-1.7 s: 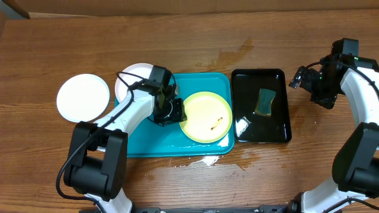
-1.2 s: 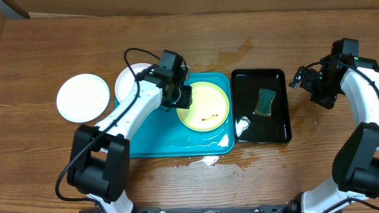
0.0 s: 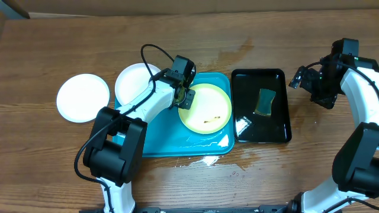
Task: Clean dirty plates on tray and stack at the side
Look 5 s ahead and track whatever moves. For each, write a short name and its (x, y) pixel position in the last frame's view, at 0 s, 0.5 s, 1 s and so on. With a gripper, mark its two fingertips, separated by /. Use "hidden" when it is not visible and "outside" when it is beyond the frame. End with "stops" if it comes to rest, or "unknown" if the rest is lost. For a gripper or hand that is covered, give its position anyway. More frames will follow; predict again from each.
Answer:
robot's left gripper: (181, 100)/(183, 100) (177, 115)/(177, 115) (176, 119)/(182, 118) (174, 103)/(188, 106) (180, 111)/(180, 111) (178, 120)/(178, 120) (170, 120)/(185, 117) (172, 114)/(179, 114) (177, 113)/(178, 113) (179, 112)/(182, 112) (178, 112)/(184, 112)
robot's right gripper: (290, 86)/(314, 100) (290, 86)/(314, 100) (290, 86)/(314, 100) (290, 86)/(314, 100) (290, 86)/(314, 100) (290, 86)/(314, 100) (290, 86)/(314, 100) (290, 86)/(314, 100) (290, 86)/(314, 100) (269, 91)/(290, 102) (258, 94)/(282, 100)

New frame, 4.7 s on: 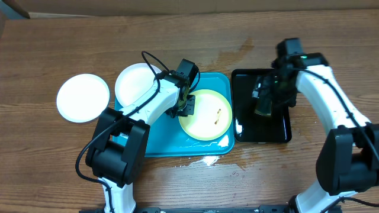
robot's left gripper: (179, 112)/(183, 112) (177, 112)/(185, 112) (180, 112)/(180, 112) (177, 117)/(179, 117) (173, 115)/(175, 115) stops
robot's right gripper: (255, 96)/(278, 102) (258, 93)/(281, 99) (257, 99)/(277, 105) (254, 100)/(269, 104) (253, 102)/(269, 105) (254, 94)/(272, 99) (250, 93)/(268, 96) (254, 92)/(271, 93) (260, 96)/(264, 96) (254, 100)/(272, 103) (254, 107)/(271, 111)

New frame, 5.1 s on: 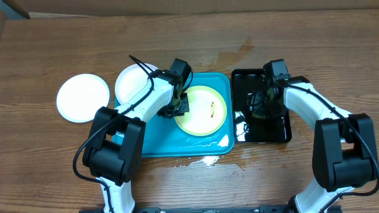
green and yellow sponge: (260, 106) (259, 107) (261, 99) (259, 103) (259, 107) (262, 113) (261, 114) (251, 109) (222, 108) (205, 108) (206, 109)
robot's right gripper: (253, 107)/(270, 111) (259, 109)/(259, 109) (262, 99)/(263, 99) (258, 100)/(258, 100) (258, 110)/(259, 110) (261, 114)/(261, 114) (261, 117)/(261, 117) (251, 111)/(251, 111) (218, 113)/(218, 113) (210, 116)/(214, 113) (208, 117)/(220, 108)

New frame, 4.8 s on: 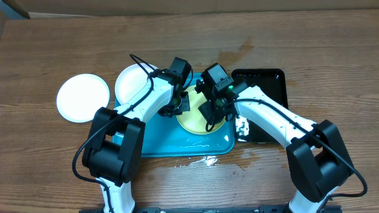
green and yellow sponge: (206, 109) (207, 109) (207, 109) (207, 109) (207, 109) (207, 109) (206, 109) (206, 107) (207, 104) (207, 101) (206, 97)
robot's right gripper: (206, 116)/(219, 107) (210, 119)/(221, 111) (212, 123)/(221, 117) (214, 124)/(219, 119) (209, 122)/(220, 115) (213, 122)/(218, 118) (215, 120)/(216, 119) (215, 116)/(216, 116) (216, 110)/(217, 110) (216, 108)/(217, 108) (215, 104)/(216, 104)

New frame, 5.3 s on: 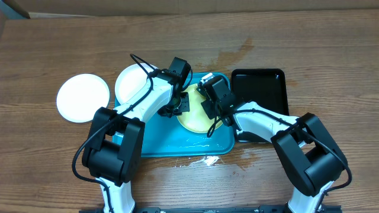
yellow plate: (202, 108) (202, 108) (202, 111) (203, 113) (201, 114) (205, 115) stops
green and yellow sponge: (205, 92) (204, 84) (233, 80) (262, 77) (261, 115) (262, 120) (261, 118) (258, 114) (241, 111) (223, 109) (209, 107)
robot's right gripper: (212, 99)/(213, 99) (210, 90)/(211, 90) (209, 72)/(210, 71) (262, 84)/(263, 84) (262, 98)/(271, 99) (257, 108)/(274, 110) (259, 118)/(268, 119) (263, 106)/(264, 106) (239, 93)/(239, 93) (217, 104)/(217, 104) (210, 111)/(213, 111)

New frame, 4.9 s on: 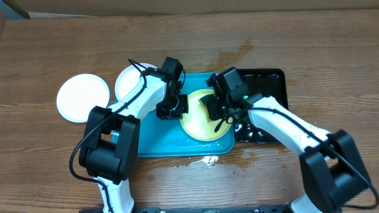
green and yellow sponge: (209, 106) (208, 110) (208, 117) (209, 116) (206, 112) (203, 111) (205, 105) (206, 94) (249, 96) (259, 95) (259, 93)
robot's right gripper: (211, 109)/(211, 109) (204, 113)/(218, 108) (204, 122)/(215, 116) (210, 119)/(213, 117) (203, 116)/(214, 109) (200, 113)/(212, 106) (207, 111)/(207, 111) (203, 97)/(203, 96) (251, 89)/(252, 89) (259, 91)/(269, 93) (250, 90)/(277, 95)

